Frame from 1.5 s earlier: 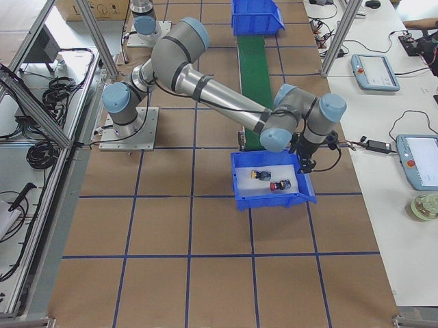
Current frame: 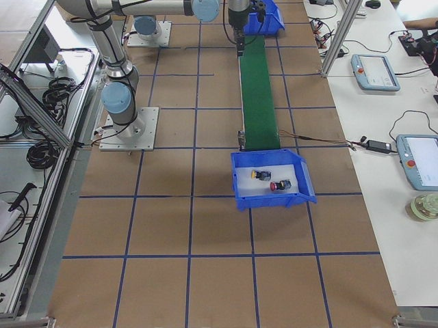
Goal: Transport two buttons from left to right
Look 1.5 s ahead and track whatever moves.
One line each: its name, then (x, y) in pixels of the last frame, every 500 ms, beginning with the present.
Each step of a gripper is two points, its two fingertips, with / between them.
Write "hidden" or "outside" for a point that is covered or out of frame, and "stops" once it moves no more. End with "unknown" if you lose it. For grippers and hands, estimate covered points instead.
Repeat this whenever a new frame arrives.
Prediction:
robot's right gripper: (237, 41)/(239, 55) (235, 44)/(236, 58) (237, 50)/(238, 64) (238, 50)/(238, 64)

